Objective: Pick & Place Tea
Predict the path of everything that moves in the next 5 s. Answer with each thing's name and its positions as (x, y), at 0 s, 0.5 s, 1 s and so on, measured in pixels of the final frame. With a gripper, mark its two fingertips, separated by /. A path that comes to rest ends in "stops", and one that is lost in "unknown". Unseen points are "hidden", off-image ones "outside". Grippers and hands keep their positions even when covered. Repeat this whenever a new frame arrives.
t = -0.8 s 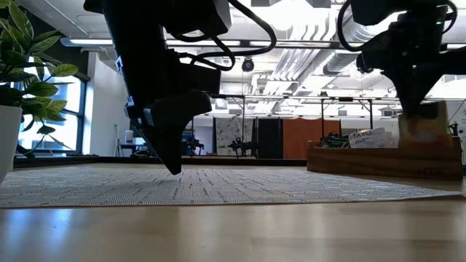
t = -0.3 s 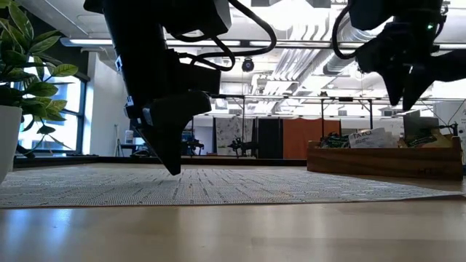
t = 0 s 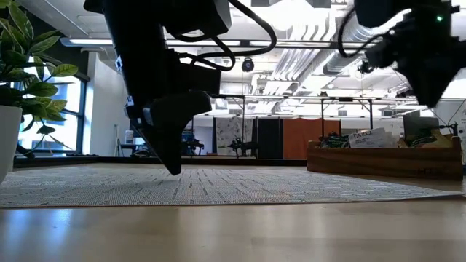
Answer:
yellow-orange tea packet: (432, 146) (432, 148) (430, 148) (419, 147) stops
wooden tea box: (384, 159) (384, 159) (382, 159) (374, 159) stops
robot's left gripper: (177, 171)/(177, 171) (178, 171)/(178, 171) (178, 171)/(178, 171) (178, 171)/(178, 171) (181, 113)/(181, 113) (122, 15)/(122, 15) (120, 17)/(120, 17) (116, 15)/(116, 15) (124, 36)/(124, 36) (129, 50)/(129, 50) (129, 59)/(129, 59)
robot's right gripper: (432, 104)/(424, 102) (445, 142)/(444, 142) (438, 152)/(438, 152) (396, 128)/(396, 128) (364, 54)/(364, 54) outside outside outside outside (401, 8)/(400, 9) (397, 28)/(396, 28)

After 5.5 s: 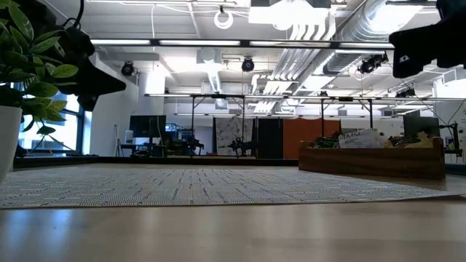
robot's right gripper: (393, 38)/(392, 39) (386, 51)/(385, 52) (377, 58)/(376, 58) stops

